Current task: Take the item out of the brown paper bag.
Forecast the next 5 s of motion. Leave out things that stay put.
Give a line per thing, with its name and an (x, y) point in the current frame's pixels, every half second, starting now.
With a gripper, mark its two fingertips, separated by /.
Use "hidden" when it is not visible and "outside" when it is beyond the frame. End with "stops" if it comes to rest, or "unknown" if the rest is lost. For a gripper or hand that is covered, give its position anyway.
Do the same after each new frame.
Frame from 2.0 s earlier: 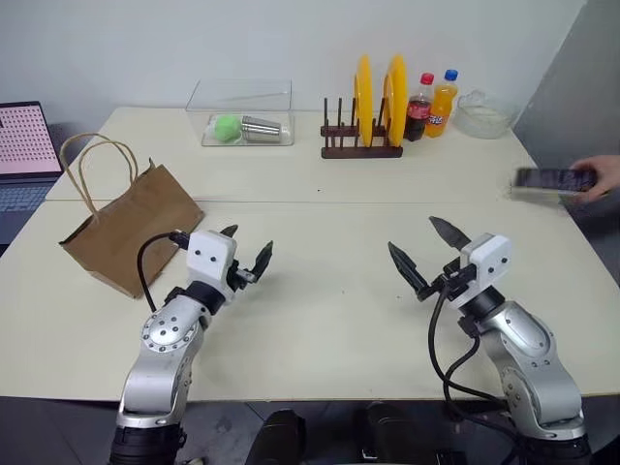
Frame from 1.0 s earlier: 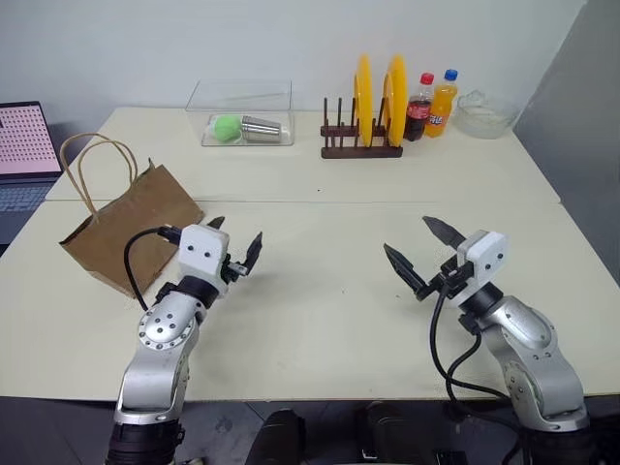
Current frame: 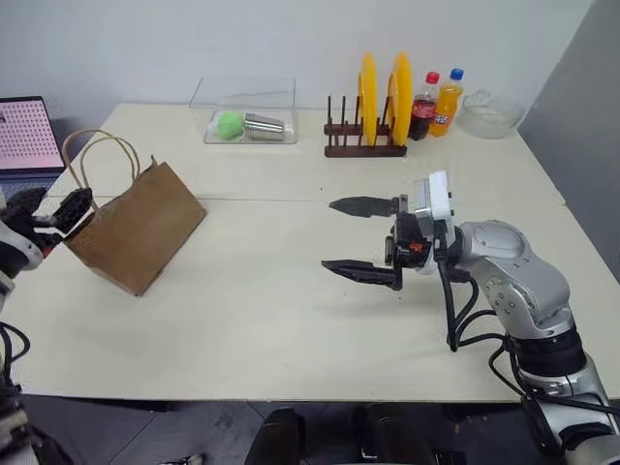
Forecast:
brown paper bag: (131, 226) (131, 226) (131, 226) (188, 210) (261, 193) (292, 196) (303, 201) (314, 205) (313, 209) (309, 214) (309, 214)
left gripper: (46, 188)/(91, 189) (76, 153)/(111, 157) (104, 148)/(107, 152) (178, 123)/(179, 127) (265, 100)/(266, 103) (313, 107)/(313, 111) (330, 118)/(330, 122) (347, 129)/(347, 133) (345, 126)/(348, 145) (334, 119)/(341, 162) (312, 126)/(319, 172)
right gripper: (328, 204)/(322, 263) (321, 205)/(318, 269) (319, 208)/(318, 272) (347, 202)/(334, 260) (380, 197)/(354, 248) (398, 208)/(365, 254) (408, 214)/(372, 257) (418, 220)/(378, 259) (423, 216)/(382, 256) (421, 215)/(381, 257) (417, 213)/(378, 258)

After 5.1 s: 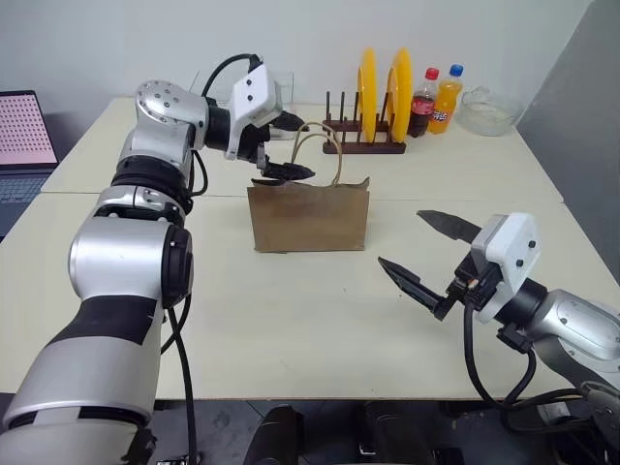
brown paper bag: (309, 214) (304, 215) (304, 215) (303, 218) (303, 242) (308, 283) stops
left gripper: (307, 127)/(315, 174) (240, 144)/(277, 183) (241, 230)/(279, 256) (241, 260)/(282, 286) (238, 287)/(276, 322) (246, 306)/(271, 353) (286, 308)/(276, 365) (325, 319)/(309, 371) (324, 335)/(319, 347) (324, 341)/(318, 355) (328, 340)/(317, 367)
right gripper: (417, 212)/(378, 258) (412, 164)/(375, 208) (362, 137)/(355, 151) (346, 169)/(344, 174) (341, 210)/(339, 214) (344, 249)/(343, 255) (382, 318)/(381, 336) (391, 334)/(389, 354) (394, 340)/(391, 361) (392, 343)/(390, 365) (389, 346)/(387, 368)

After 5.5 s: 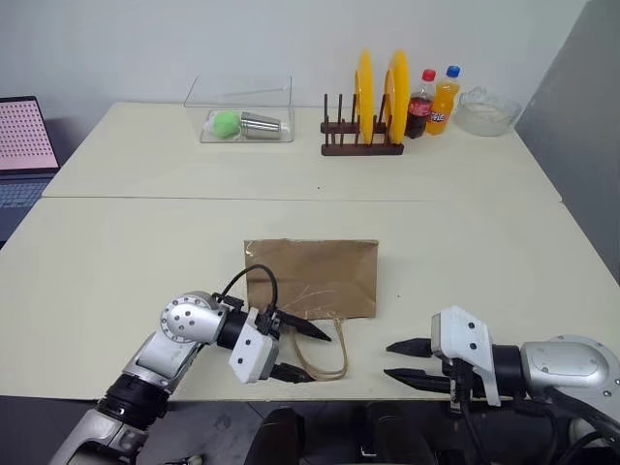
brown paper bag: (312, 283) (312, 278) (311, 259) (311, 259) (312, 258) (312, 250) (312, 240) (313, 241) (317, 247) (319, 250) (314, 257)
left gripper: (331, 340)/(317, 379) (331, 332)/(328, 337) (336, 262)/(336, 269) (338, 259)/(337, 265) (341, 238)/(340, 244) (343, 168)/(343, 173) (341, 165)/(341, 170) (345, 163)/(345, 169) (346, 163)/(346, 168) (345, 164)/(345, 169) (329, 158)/(329, 163)
right gripper: (386, 349)/(384, 371) (384, 347)/(382, 370) (369, 331)/(366, 360) (343, 322)/(344, 358) (338, 345)/(339, 350) (346, 347)/(347, 356) (359, 310)/(359, 341) (312, 238)/(309, 271) (312, 238)/(311, 271) (314, 242)/(316, 270) (309, 234)/(312, 268)

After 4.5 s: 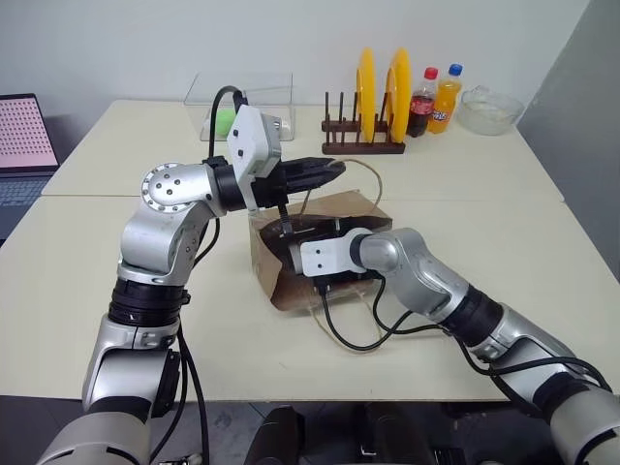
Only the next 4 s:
brown paper bag: (319, 250) (314, 257) (306, 262) (289, 259) (286, 259) (285, 261) (284, 258) (283, 253) (283, 250)
white jar with blue label: (318, 255) (310, 250) (308, 224) (348, 154) (428, 195) (427, 213) stops
left gripper: (345, 164)/(345, 169) (329, 158)/(329, 163) (313, 152)/(314, 157) (311, 153)/(312, 158) (308, 154)/(309, 159) (306, 155)/(307, 160) (291, 152)/(297, 163) (257, 147)/(278, 177) (222, 148)/(256, 184)
right gripper: (314, 242)/(316, 270) (309, 234)/(312, 268) (310, 205)/(312, 248) (352, 136)/(344, 185) (426, 185)/(420, 210) (432, 194)/(423, 224) (427, 195)/(411, 232) (403, 218)/(379, 258) (391, 232)/(362, 273)

